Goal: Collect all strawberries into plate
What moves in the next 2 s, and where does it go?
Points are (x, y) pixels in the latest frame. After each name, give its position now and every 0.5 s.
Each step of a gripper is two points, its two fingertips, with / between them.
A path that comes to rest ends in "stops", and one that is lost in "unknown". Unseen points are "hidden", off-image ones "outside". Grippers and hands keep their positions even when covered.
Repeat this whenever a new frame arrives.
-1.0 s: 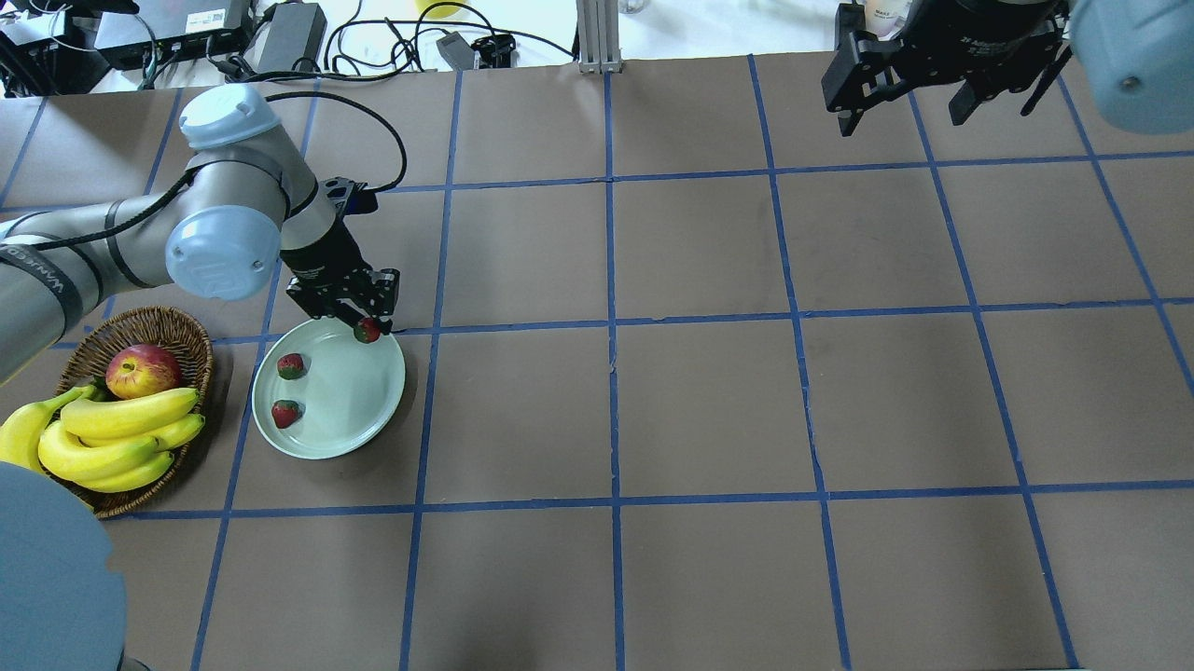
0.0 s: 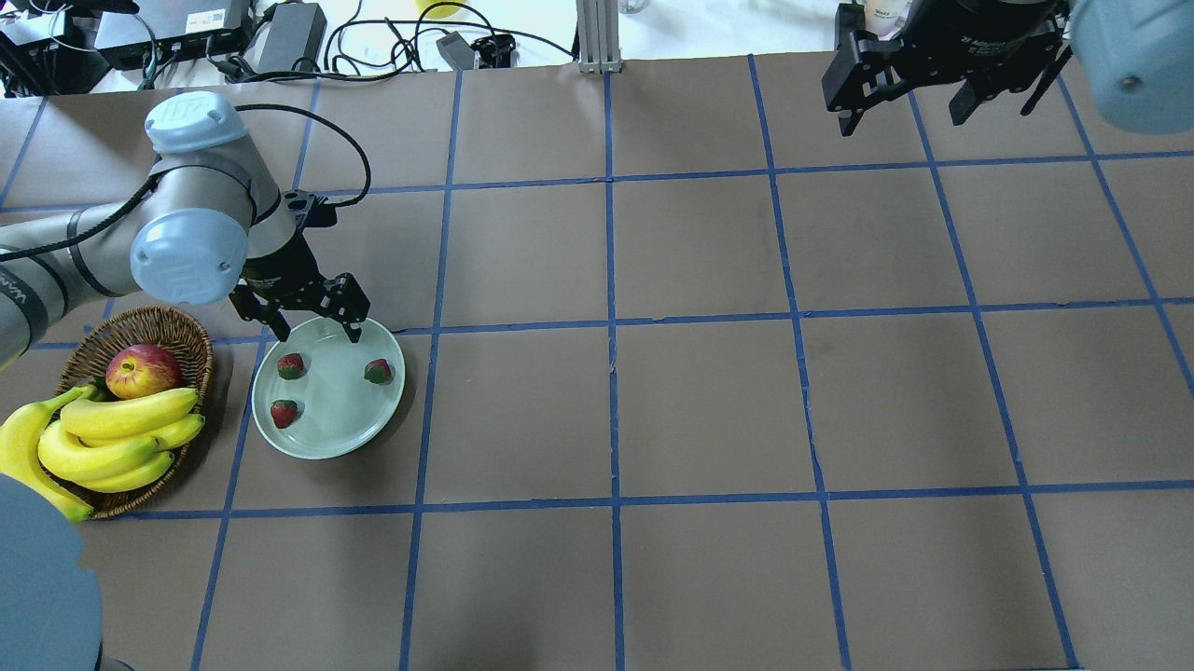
robot's left gripper: (294, 335)/(359, 336) (234, 271)/(312, 273) (210, 225)/(308, 231) (266, 232)/(365, 240) (222, 243)/(325, 244)

